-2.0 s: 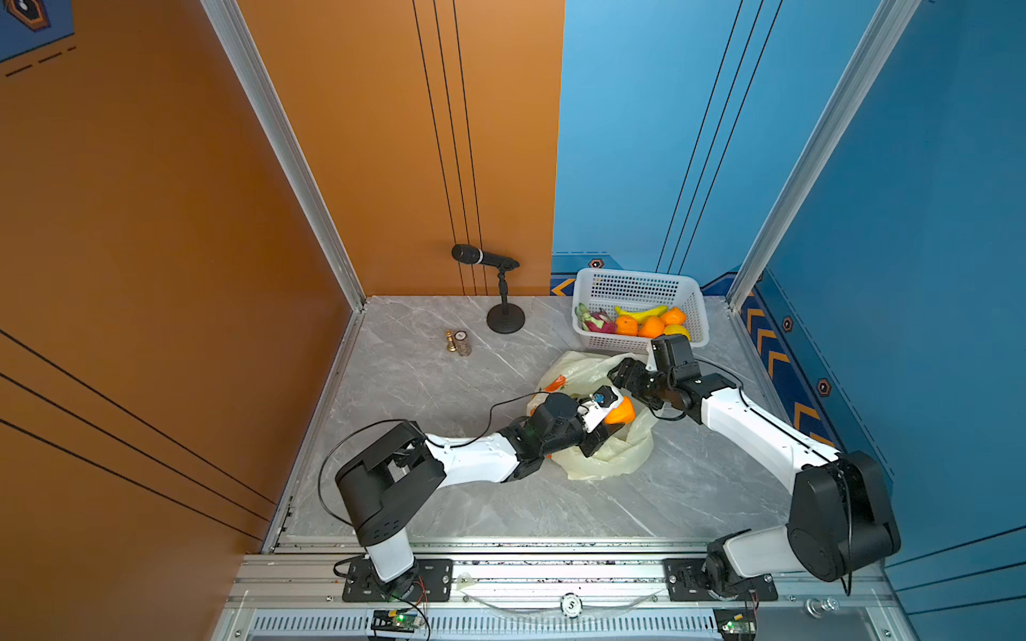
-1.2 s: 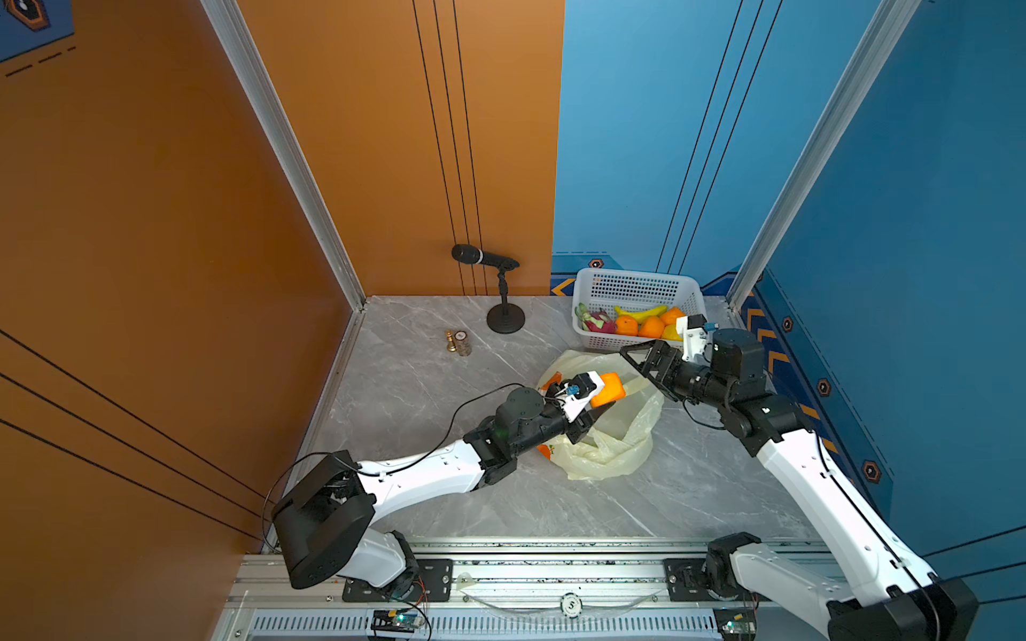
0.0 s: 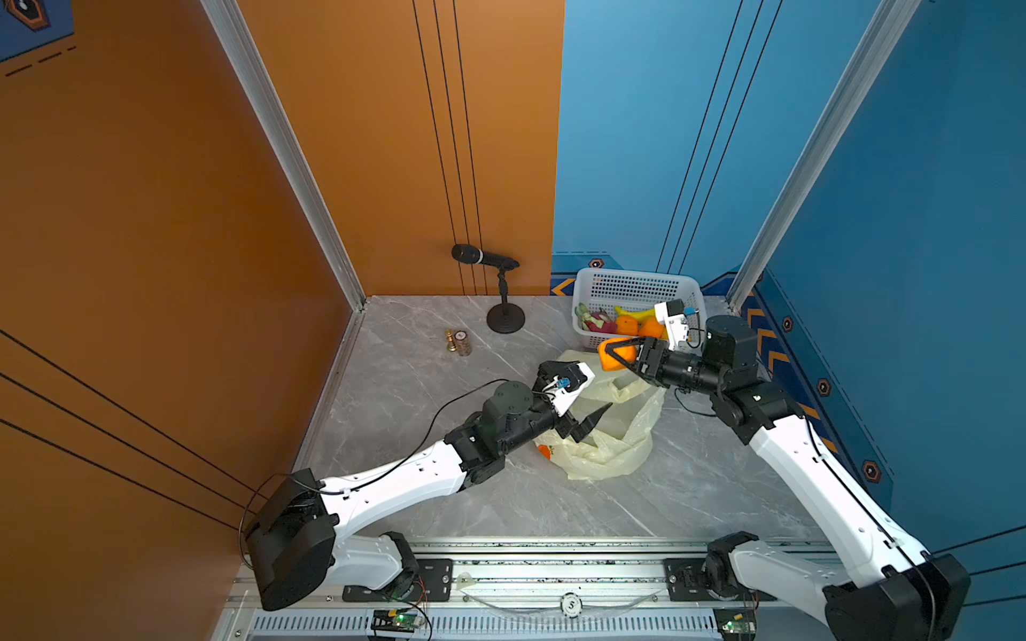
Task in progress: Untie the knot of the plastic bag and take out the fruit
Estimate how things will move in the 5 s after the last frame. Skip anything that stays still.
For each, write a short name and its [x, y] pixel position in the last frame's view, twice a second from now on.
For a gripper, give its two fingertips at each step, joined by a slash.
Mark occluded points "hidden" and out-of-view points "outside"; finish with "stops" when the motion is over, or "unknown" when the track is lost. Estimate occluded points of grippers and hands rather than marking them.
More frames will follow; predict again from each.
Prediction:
pale yellow plastic bag: [603, 415] [604, 414] [604, 413] [604, 413] [604, 413] [604, 413] [604, 413] [599, 413] [584, 404] [574, 397] [572, 397]
orange fruit: [616, 353] [633, 309] [641, 294] [641, 303] [635, 304] stops
robot's left gripper: [579, 364]/[609, 404] [559, 379]/[592, 415] [558, 391]/[590, 426] [555, 398]/[588, 432] [557, 396]/[588, 423] [573, 390]/[597, 409] [577, 400]/[599, 414] [567, 399]/[592, 412] [547, 377]/[582, 390] [533, 362]/[567, 372] [538, 372]/[560, 378]
robot's right gripper: [608, 348]/[618, 356] [633, 283]/[650, 294] [638, 285]/[655, 295] [639, 297]/[657, 308] [646, 280]/[673, 297] [671, 275]/[702, 293] [653, 355]/[684, 366] [627, 388]/[659, 398] [624, 366]/[632, 369] [617, 372]/[626, 375] [613, 374]/[626, 378]

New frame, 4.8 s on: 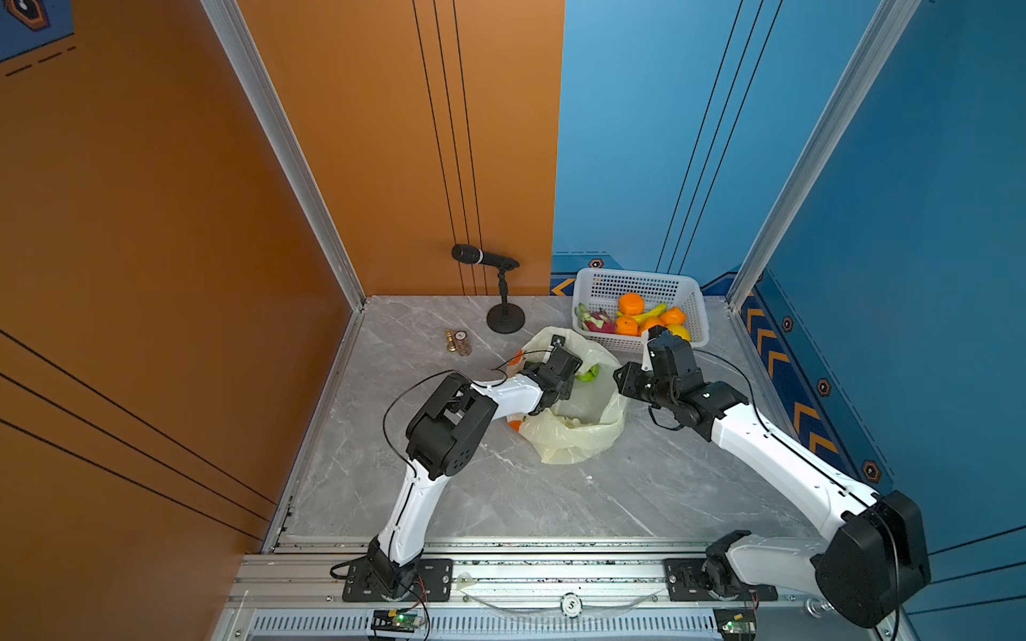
yellow-green apple: hidden hidden hidden [569, 394] [573, 394] [582, 385] [600, 363] [619, 337] [639, 310] [651, 301] hidden
robot's left gripper: [532, 370]/[561, 378] [540, 381]/[561, 388] [545, 382]/[566, 388] [556, 400]/[576, 409] [564, 397]/[583, 413] [570, 380]/[587, 400] [588, 376]/[604, 399] [579, 363]/[610, 403] [570, 371]/[601, 410] [566, 376]/[597, 415] [558, 376]/[590, 413]
robot's right gripper: [615, 374]/[624, 377] [610, 375]/[640, 380] [606, 381]/[639, 378] [594, 372]/[622, 375] [588, 356]/[615, 365] [600, 356]/[623, 359] [580, 380]/[595, 380] [593, 364]/[605, 366] [632, 298]/[647, 304] [645, 282]/[661, 289] [652, 288]/[666, 295]

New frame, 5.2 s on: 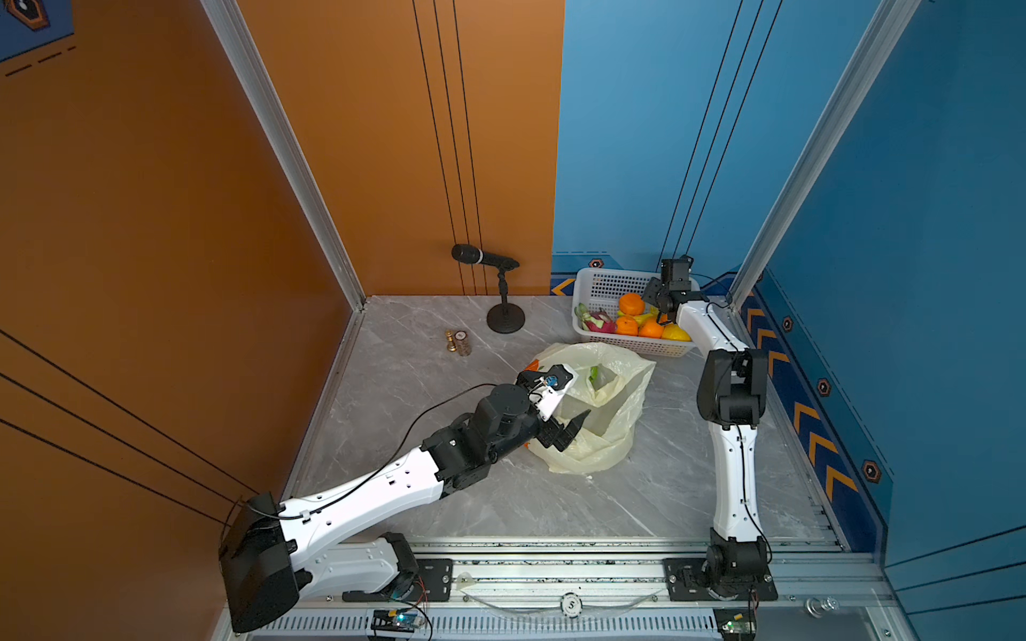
bright green fruit: [596, 377] [596, 377] [595, 377] [593, 377] [588, 379] hidden hidden hidden hidden [579, 399] [575, 407]
robot's left gripper: [554, 377]/[588, 412] [546, 383]/[581, 412] [545, 400]/[570, 415] [564, 409]/[586, 421] [561, 392]/[588, 405] [563, 363]/[596, 378] [588, 356]/[620, 368] [597, 370]/[616, 376] [593, 387]/[612, 394] [575, 397]/[595, 405] [568, 415]/[588, 426]
robot's right gripper: [651, 288]/[671, 298] [657, 268]/[685, 281] [644, 292]/[675, 302] [595, 333]/[633, 327] [586, 352]/[606, 350] [587, 347]/[594, 347] [597, 351]/[603, 352] [600, 350]/[611, 354] [609, 354]/[636, 360] [608, 391]/[629, 393] [616, 397]/[636, 401]

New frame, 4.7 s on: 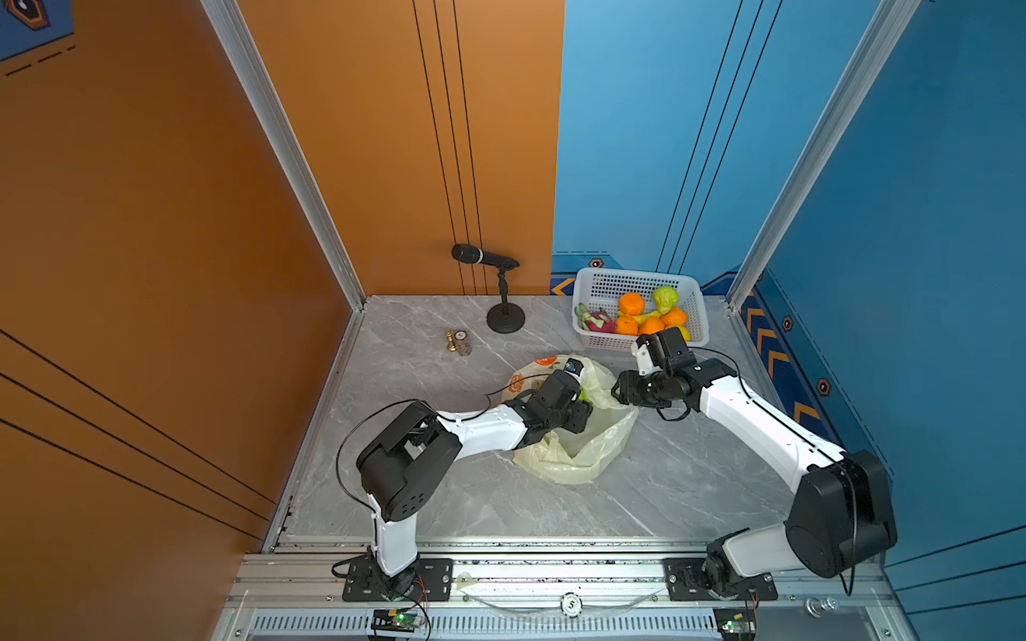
bright green fruit: [579, 399] [573, 411] [577, 394] [589, 376] [601, 351] [619, 311] [624, 295] [615, 302] stops
robot's left gripper: [570, 402]/[591, 410] [566, 416]/[585, 429] [571, 390]/[589, 408] [588, 364]/[606, 386] [583, 354]/[612, 390] [555, 350]/[591, 384] [530, 359]/[568, 387] [509, 369]/[550, 393] [483, 382]/[525, 399] [412, 382]/[455, 381] [400, 388]/[440, 387]
robot's right gripper: [613, 393]/[633, 396] [615, 396]/[638, 401] [617, 366]/[649, 372] [588, 377]/[608, 377] [590, 369]/[601, 370] [616, 301]/[633, 307] [620, 280]/[636, 287] [606, 299]/[621, 305] [604, 297]/[627, 307] [639, 309]/[673, 319] [680, 388]/[720, 395]

